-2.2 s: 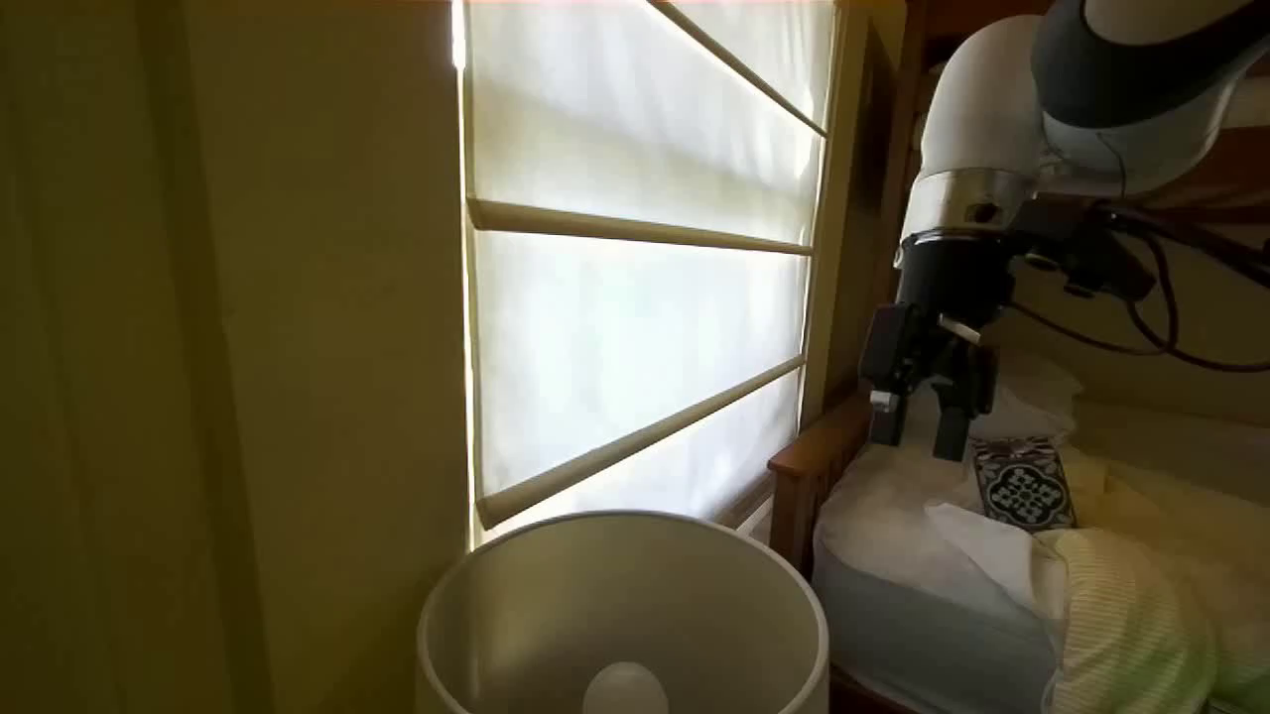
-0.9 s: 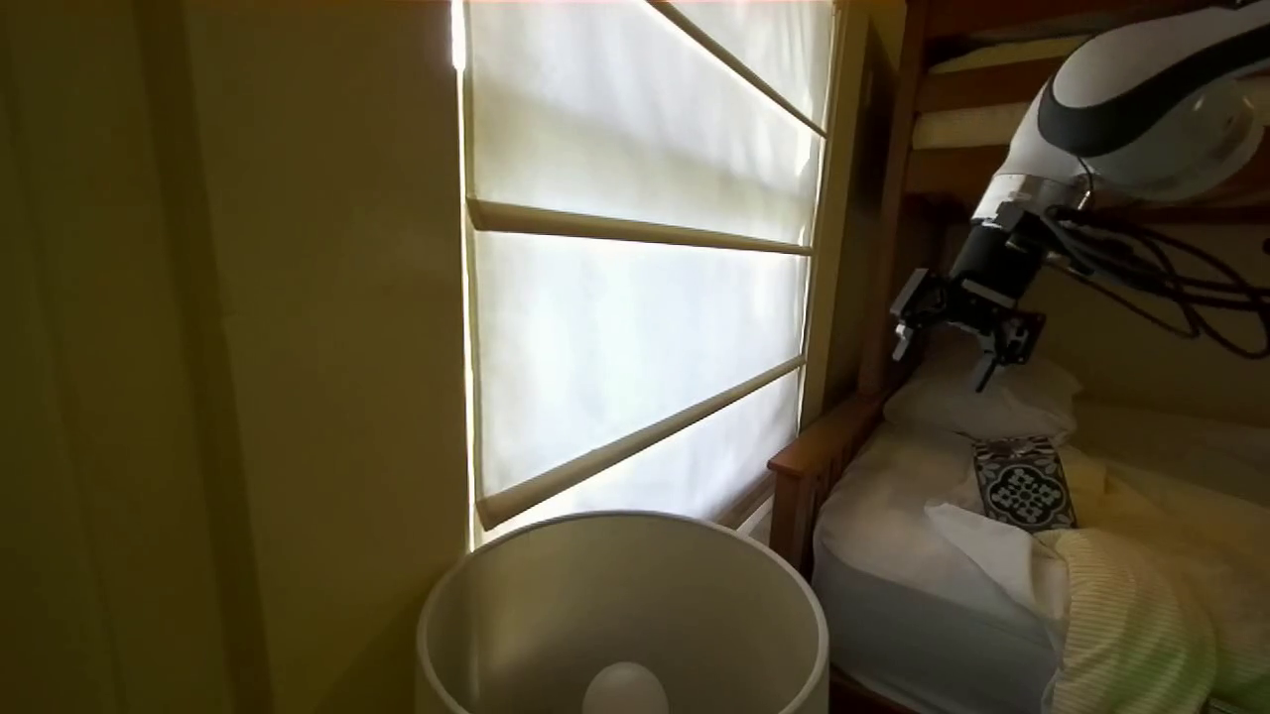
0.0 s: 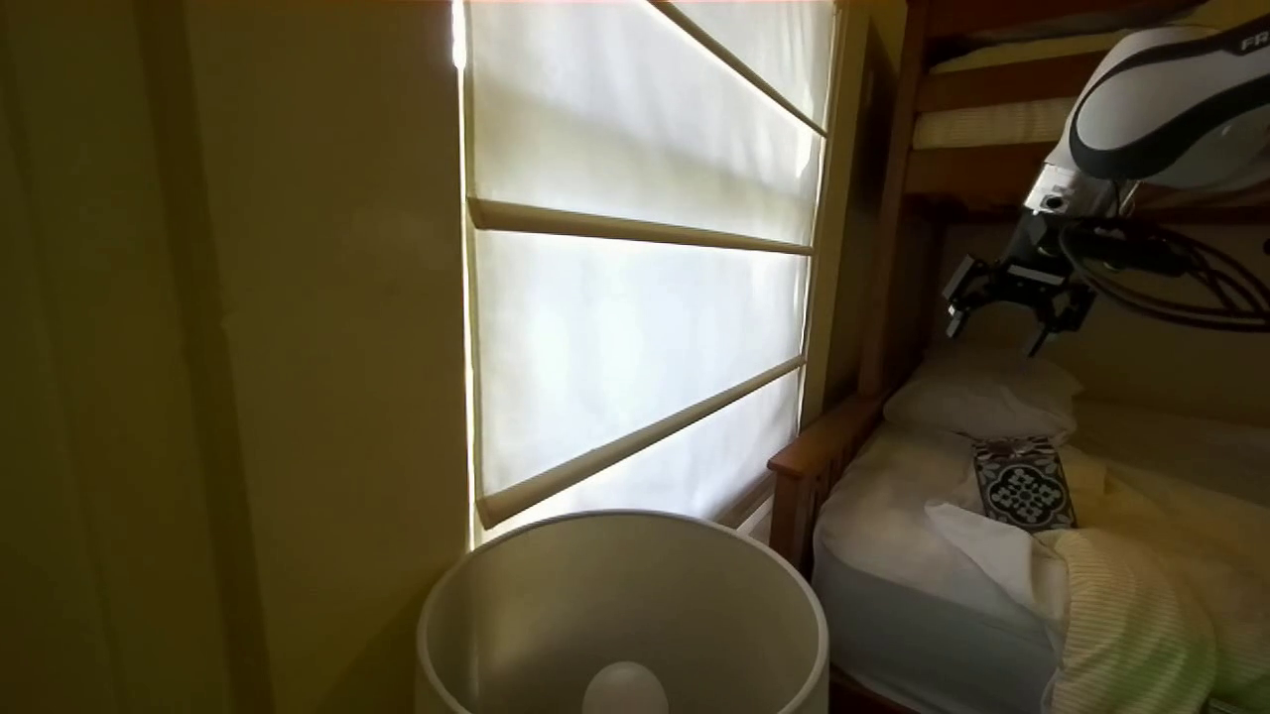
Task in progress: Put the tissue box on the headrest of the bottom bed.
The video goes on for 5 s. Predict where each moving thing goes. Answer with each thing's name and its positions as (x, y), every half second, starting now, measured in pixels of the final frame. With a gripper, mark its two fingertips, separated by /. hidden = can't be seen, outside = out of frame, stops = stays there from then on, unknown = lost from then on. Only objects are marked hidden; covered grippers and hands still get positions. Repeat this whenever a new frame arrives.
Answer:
gripper: (1025, 353)/(956, 337) (1080, 357)/(1011, 362) (1083, 383)/(1017, 396) (1050, 389)/(989, 403) (998, 415)/(942, 425) (989, 448)/(935, 453) (995, 461)/(940, 465) (991, 439)/(936, 441) (999, 428)/(942, 430) (1028, 449)/(967, 450) (1037, 453)/(975, 455)

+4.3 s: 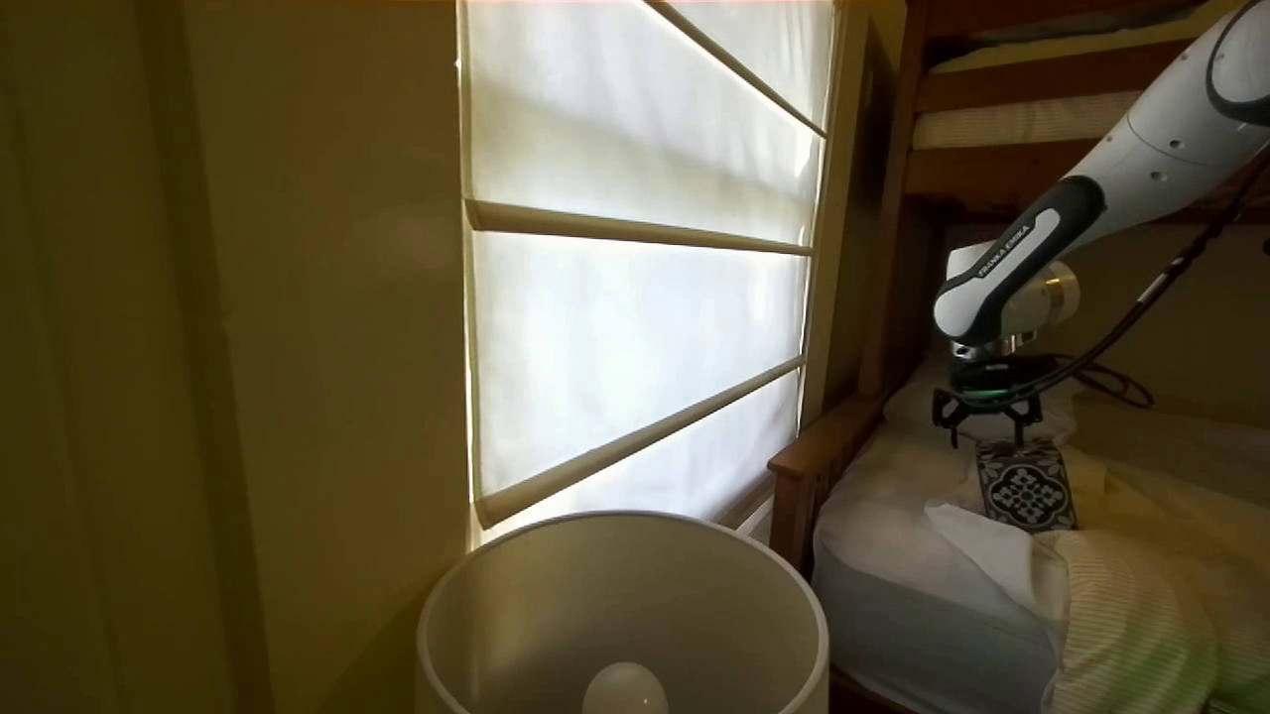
patterned tissue box: (1026, 486) (1026, 486) (1026, 486) (1026, 487) (1034, 467) (1049, 428) (1051, 392) (1039, 381) (1030, 374) (1030, 363) (988, 346)
gripper: (1017, 445)/(958, 447) (1040, 450)/(978, 451) (1017, 456)/(959, 461) (1006, 461)/(963, 466) (995, 462)/(980, 464) (994, 440)/(994, 440) (1012, 392)/(1012, 392) (1003, 389)/(1003, 389) (1015, 375)/(1015, 375) (1015, 366)/(1015, 366) (949, 336)/(949, 336)

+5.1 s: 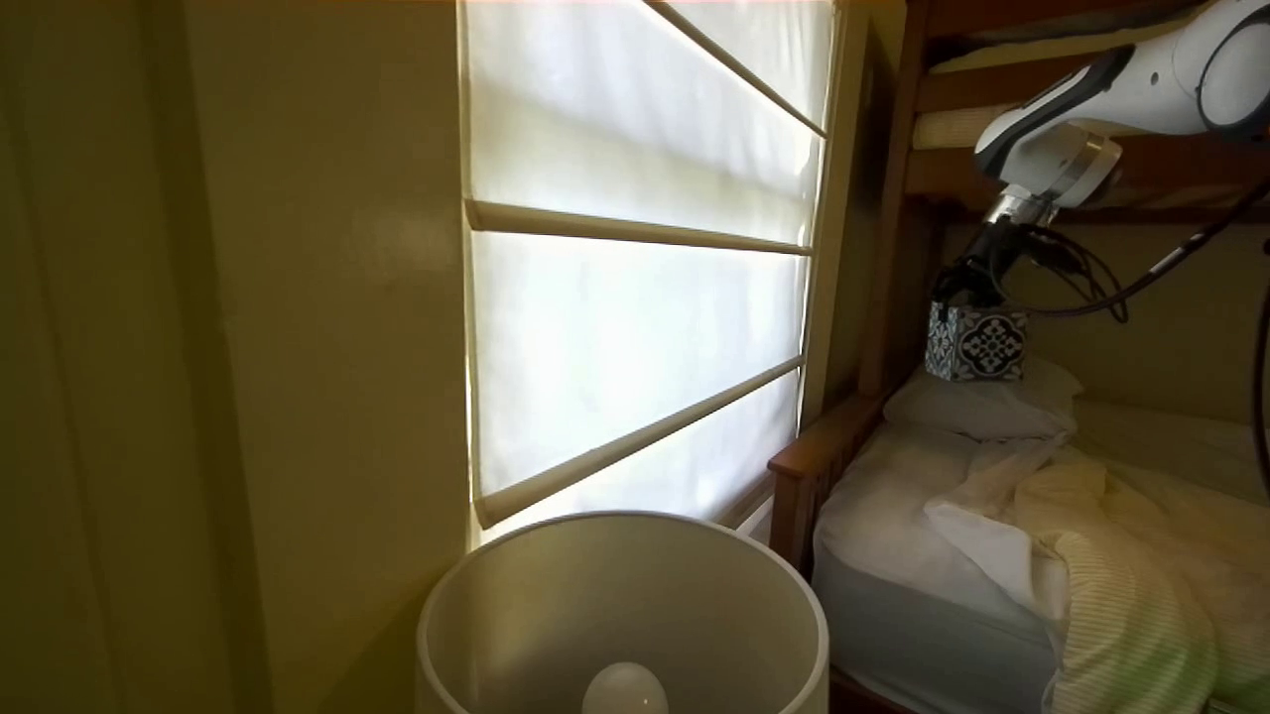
patterned tissue box: (976, 341) (963, 341) (950, 341) (931, 342) (912, 346) (907, 358) (897, 366) (883, 365) (875, 366) (865, 370) (854, 380)
gripper: (941, 329)/(941, 329) (931, 329)/(931, 329) (910, 325)/(910, 325) (910, 314)/(910, 314) (891, 324)/(891, 324) (881, 338)/(881, 338) (875, 349)/(875, 349) (852, 345)/(852, 345) (847, 347)/(847, 347) (842, 344)/(842, 344) (843, 346)/(834, 339)

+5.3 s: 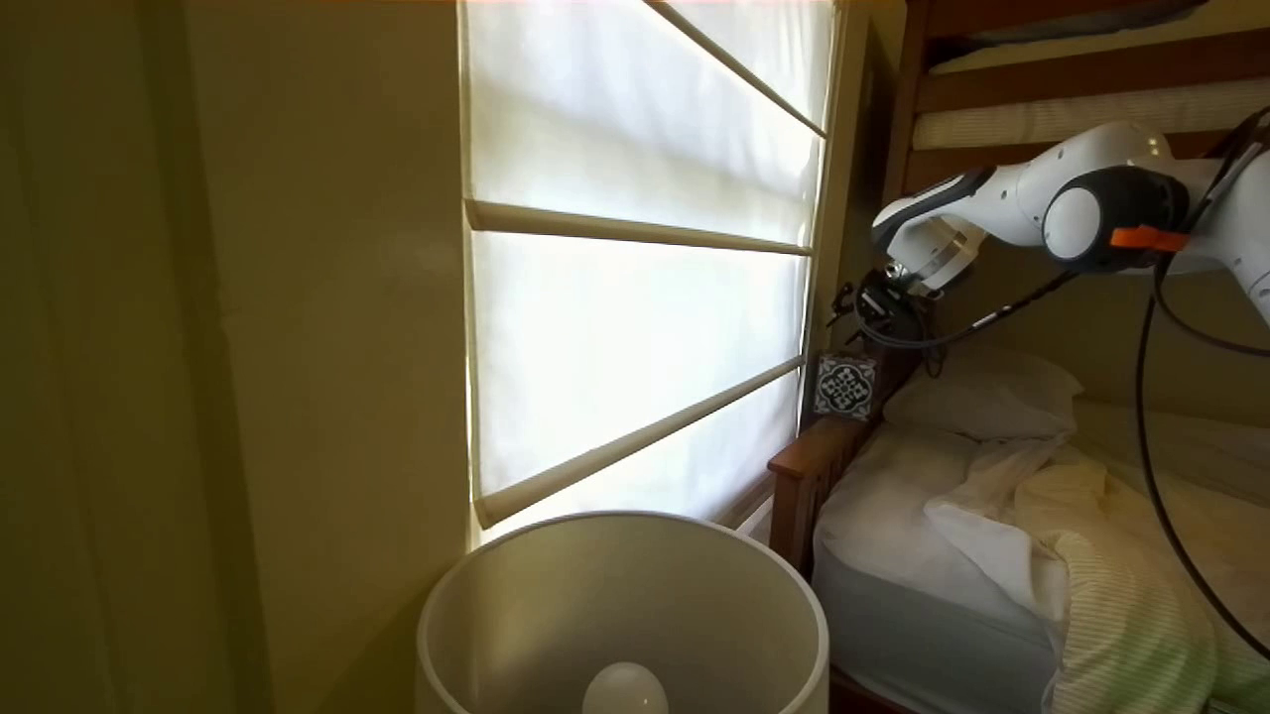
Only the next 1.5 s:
gripper: (847, 345)/(830, 330) (863, 341)/(833, 315) (945, 335)/(902, 318) unknown

